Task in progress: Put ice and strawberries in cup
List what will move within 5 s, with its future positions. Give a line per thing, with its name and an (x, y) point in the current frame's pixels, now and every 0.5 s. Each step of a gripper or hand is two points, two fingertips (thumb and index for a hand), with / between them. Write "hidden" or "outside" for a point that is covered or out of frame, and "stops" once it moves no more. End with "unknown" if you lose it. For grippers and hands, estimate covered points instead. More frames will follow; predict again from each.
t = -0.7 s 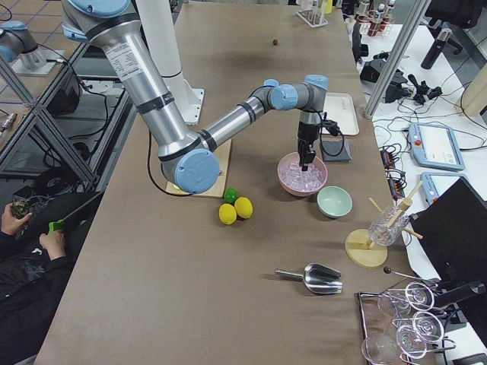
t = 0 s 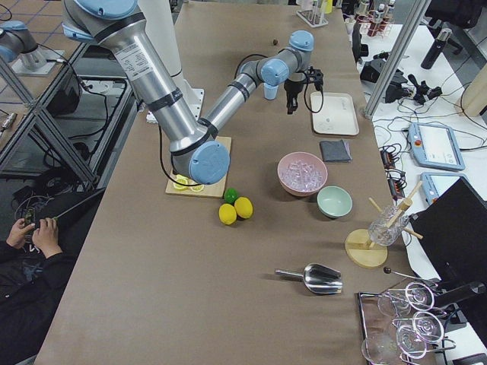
clear ice cube: (290, 113) (277, 93) (271, 85) (269, 84) (269, 84) hidden hidden hidden hidden hidden hidden
left black gripper (near arm): (289, 114)/(293, 111) (277, 94)/(278, 91) (271, 86)/(272, 82) (269, 85)/(270, 82) (270, 87)/(271, 84) (275, 94)/(276, 91) (280, 100)/(281, 97) (283, 106)/(284, 103) (283, 108)/(284, 105) (284, 111)/(284, 108) (284, 113)/(284, 110)
right black gripper (far arm): outside outside outside outside outside outside outside (288, 23)/(289, 20) (283, 30)/(284, 28) (279, 38)/(279, 35) (276, 43)/(277, 40)
human hand on the left: (34, 225)/(23, 219) (29, 220)/(23, 218) (27, 218)/(24, 218) (27, 218)/(24, 218) (27, 218)/(23, 217) (26, 219)/(22, 216) stops
human hand on the right: (37, 230)/(43, 219) (33, 237)/(46, 222) (33, 238)/(47, 224) (34, 235)/(47, 224) (34, 234)/(47, 224) (34, 234)/(45, 225) (33, 235)/(44, 225) (33, 236)/(43, 226) (34, 236)/(44, 227) stops

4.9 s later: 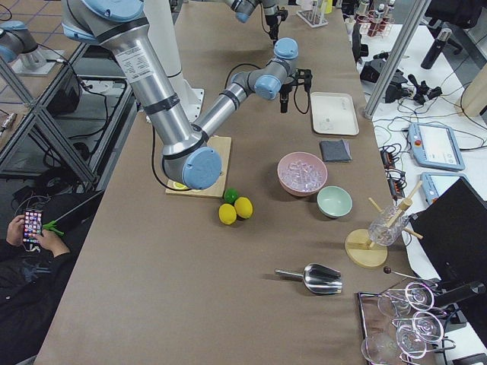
left black gripper (near arm): (284, 113)/(284, 110) (286, 113)/(286, 111) (288, 114)/(288, 112) (290, 115)/(290, 113) (291, 116)/(291, 113) (293, 116)/(293, 114) (295, 128)/(295, 126) (299, 146)/(299, 144) (294, 172)/(294, 169) (279, 208)/(279, 205) (264, 244)/(265, 241)
right black gripper (far arm): (275, 43)/(275, 40) (280, 42)/(280, 39) (284, 40)/(285, 37) (284, 44)/(285, 42) (278, 56)/(278, 54) (271, 67)/(272, 65) (278, 58)/(277, 54) (290, 39)/(286, 34) (296, 29)/(291, 24) outside outside
human hand on the left: (24, 221)/(23, 215) (22, 219)/(19, 213) (19, 218)/(14, 212) (17, 217)/(12, 211) outside outside outside outside outside outside outside
human hand on the right: (36, 236)/(44, 230) (35, 237)/(47, 229) (35, 238)/(50, 228) (36, 239)/(52, 229) (39, 242)/(53, 233) (42, 245)/(54, 236) (43, 246)/(54, 237) (43, 246)/(54, 237) (43, 245)/(54, 237) stops

